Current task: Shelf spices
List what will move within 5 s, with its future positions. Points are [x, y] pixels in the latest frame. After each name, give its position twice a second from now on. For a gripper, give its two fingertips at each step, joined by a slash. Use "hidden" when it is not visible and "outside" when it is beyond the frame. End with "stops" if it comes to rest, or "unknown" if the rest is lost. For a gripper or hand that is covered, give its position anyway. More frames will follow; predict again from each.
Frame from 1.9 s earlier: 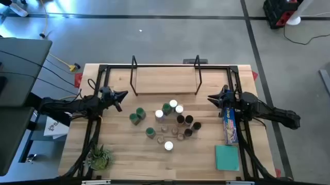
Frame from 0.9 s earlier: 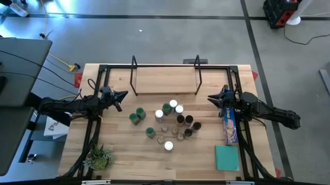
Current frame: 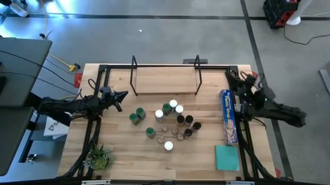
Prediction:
black-capped spice jar with purple label: [188, 121] [188, 121] [188, 121] [188, 121] [188, 121] hidden [185, 63] [186, 65] [186, 66] [187, 66] hidden
robot's right gripper: [224, 73]/[224, 72] [186, 93]/[186, 92] [193, 119]/[194, 112] [188, 122]/[190, 113] [188, 120]/[189, 114] [184, 93]/[187, 87] [183, 63]/[186, 58] [184, 66]/[187, 61] [185, 67]/[189, 60] [185, 62]/[189, 54] [197, 127]/[195, 117]

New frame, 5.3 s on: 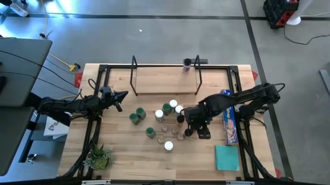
black-capped jar of brown spice: hidden hidden [194, 114] hidden [186, 72] [187, 73] [188, 73] [187, 74] [188, 74] hidden hidden
robot's right gripper: [199, 133]/[198, 123] [196, 132]/[196, 122] [194, 126]/[195, 120] [182, 79]/[185, 75] [185, 73]/[188, 69] [187, 75]/[190, 70] [185, 73]/[189, 68] [185, 73]/[189, 67] [185, 67]/[189, 62] [188, 77]/[188, 76] [188, 74]/[188, 74]

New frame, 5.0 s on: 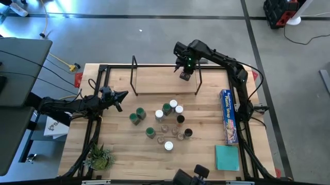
black-capped jar of orange spice: [180, 121] [180, 121] [180, 121] [180, 121] [180, 120] [180, 120] [179, 99] [178, 78] hidden hidden hidden
robot's right gripper: [188, 74]/[188, 74] [183, 72]/[183, 72] [181, 112]/[181, 110] [176, 122]/[182, 112] [177, 125]/[184, 116] [178, 125]/[183, 119] [176, 101]/[181, 98] [181, 79]/[187, 77] [183, 80]/[186, 75] [187, 80]/[188, 75] [192, 81]/[192, 75]

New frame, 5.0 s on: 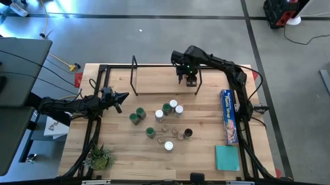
robot's right gripper: [192, 81]/[192, 75] [192, 79]/[192, 71] [185, 75]/[187, 68] [190, 67]/[190, 67] [196, 74]/[196, 74] [193, 75]/[193, 75] [192, 75]/[192, 75] [191, 75]/[191, 75] [193, 73]/[193, 73] [186, 99]/[186, 99] [201, 144]/[201, 142]

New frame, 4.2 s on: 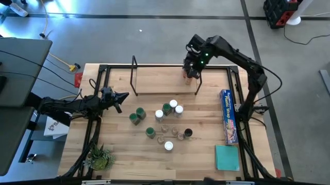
robot's right gripper: [192, 73]/[192, 73] [195, 123]/[195, 123] [196, 147]/[196, 144] [192, 137]/[192, 128] [188, 140]/[187, 128] [187, 137]/[187, 130] [190, 119]/[190, 112] [189, 86]/[191, 80] [187, 87]/[190, 81] stops

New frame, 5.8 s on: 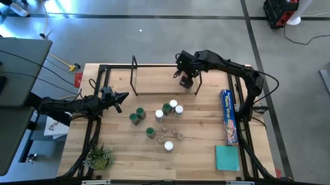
robot's right gripper: [184, 81]/[188, 73] [188, 91]/[188, 89] [190, 86]/[190, 86] [180, 60]/[180, 60] [176, 66]/[176, 66] [183, 70]/[183, 70] [183, 68]/[183, 68] [176, 74]/[176, 74] [180, 95]/[180, 95] [182, 114]/[182, 113] [177, 114]/[178, 106]

